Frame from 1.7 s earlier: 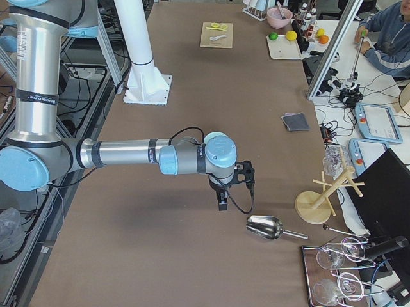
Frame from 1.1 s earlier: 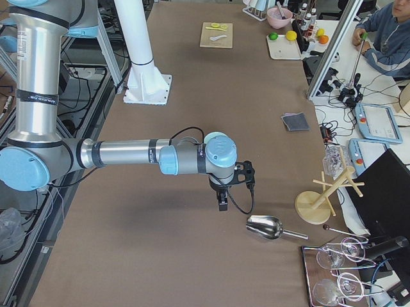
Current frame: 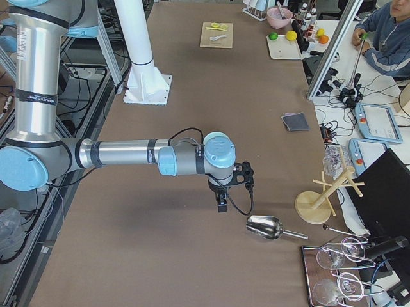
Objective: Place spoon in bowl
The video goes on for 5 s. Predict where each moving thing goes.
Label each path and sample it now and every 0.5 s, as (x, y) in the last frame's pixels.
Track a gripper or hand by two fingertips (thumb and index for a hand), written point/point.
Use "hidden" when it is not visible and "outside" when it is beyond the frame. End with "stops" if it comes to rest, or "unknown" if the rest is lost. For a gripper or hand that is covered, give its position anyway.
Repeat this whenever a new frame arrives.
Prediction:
mint green bowl: (217, 144) hidden hidden hidden hidden (217, 144) (217, 144) (218, 139) (220, 131) (226, 105) (225, 98)
robot's left gripper: outside/(231, 3) outside/(233, 1) outside/(233, 3) (234, 9)/(232, 13) (234, 12)/(233, 16) (235, 12)/(233, 17) (235, 12)/(233, 17) (235, 12)/(233, 17) (232, 15)/(232, 19) (227, 20)/(227, 24) (223, 27)/(224, 31)
robot's right gripper: (218, 184)/(221, 207) (220, 180)/(223, 203) (222, 164)/(224, 185) (221, 149)/(221, 168) (219, 143)/(218, 160) (220, 143)/(220, 158) (216, 144)/(216, 157) (215, 150)/(215, 156) (219, 141)/(219, 142) (223, 113)/(223, 113) (221, 101)/(221, 102)

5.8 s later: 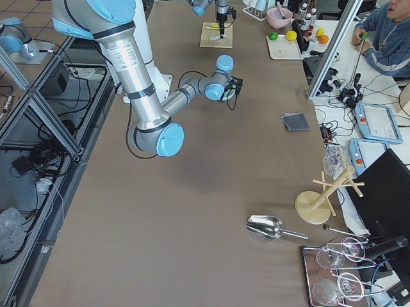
white spoon: (218, 38) (218, 38) (218, 37) (224, 43) (230, 50) (232, 66) (233, 84) (231, 92) stops
robot's left gripper: (220, 36)/(220, 40) (219, 37)/(219, 39) (220, 38)/(220, 39) (226, 40)/(226, 41) (234, 49)/(235, 50) (233, 68)/(233, 68) (238, 80)/(238, 80) (237, 72)/(239, 77) (236, 48)/(236, 54) (243, 20)/(239, 27) (243, 5)/(238, 11)
robot's right gripper: (220, 98)/(220, 99) (221, 98)/(221, 98) (224, 94)/(222, 100) (233, 93)/(229, 106) (239, 118)/(237, 133) (238, 142)/(238, 158) (234, 152)/(234, 169) (232, 158)/(233, 175) (235, 174)/(236, 193) (235, 202)/(238, 223) (236, 207)/(239, 230)

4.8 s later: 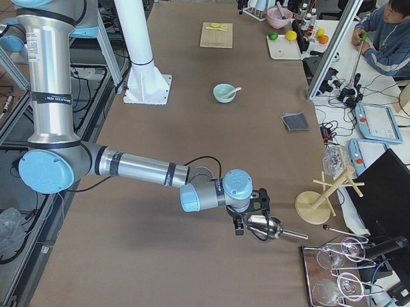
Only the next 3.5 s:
small yellow lemon: (320, 33) (322, 32) (323, 32) (324, 31) (334, 27) (331, 27) (327, 29) (323, 30)
human hand on the left: (362, 35)/(354, 44) (351, 34)/(343, 39) (340, 33)/(332, 34) (328, 32)/(321, 30) (336, 28)/(331, 25) (334, 29)/(328, 26) (330, 30)/(324, 27) (327, 31)/(320, 28)
robot's left gripper: (244, 9)/(239, 15) (239, 5)/(235, 10) (233, 5)/(228, 9) (231, 5)/(227, 9) (233, 4)/(228, 8) outside/(230, 3) outside/(230, 1) outside
robot's right gripper: (236, 206)/(238, 228) (237, 207)/(239, 231) (239, 202)/(240, 226) (240, 200)/(241, 224) (242, 196)/(243, 220) (240, 183)/(241, 207) (237, 183)/(238, 206) (226, 187)/(225, 211)

